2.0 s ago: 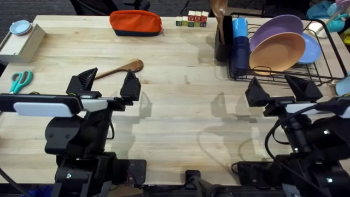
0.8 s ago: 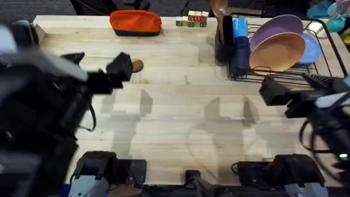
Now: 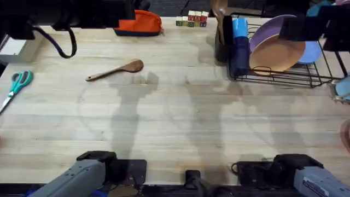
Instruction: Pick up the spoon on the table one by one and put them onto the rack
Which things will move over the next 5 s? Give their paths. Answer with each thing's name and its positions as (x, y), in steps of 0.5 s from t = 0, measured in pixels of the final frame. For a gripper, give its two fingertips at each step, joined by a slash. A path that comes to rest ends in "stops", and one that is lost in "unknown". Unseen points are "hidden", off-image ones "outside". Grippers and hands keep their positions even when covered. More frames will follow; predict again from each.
left gripper: (105, 2)/(132, 3) (107, 2)/(135, 4) (103, 7)/(119, 20) (100, 21)/(111, 38) (102, 28)/(114, 46) (107, 42)/(119, 59) (110, 55)/(122, 71) (112, 60)/(124, 77) (113, 62)/(122, 75) (113, 62)/(121, 75) (115, 65)/(119, 71)
right gripper: (284, 19)/(320, 10) (282, 23)/(317, 13) (281, 25)/(316, 14) (280, 27)/(314, 17) stops

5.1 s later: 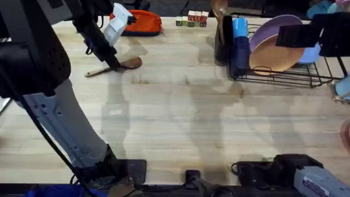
wooden spoon: (116, 67) (116, 66) (120, 70) (136, 40) hidden hidden hidden (251, 8) (247, 12) (249, 16) (248, 22)
left gripper: (115, 66)/(118, 71) (114, 65)/(116, 68) (119, 68)/(120, 71) (128, 42)/(130, 46) outside outside outside (249, 7)/(250, 10) (245, 11)/(247, 15) (243, 21)/(243, 25) (237, 31)/(238, 35)

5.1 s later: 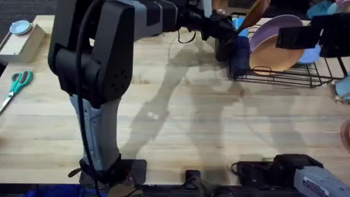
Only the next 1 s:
left gripper: (236, 33)/(237, 37) (236, 30)/(237, 41) (235, 27)/(238, 45)

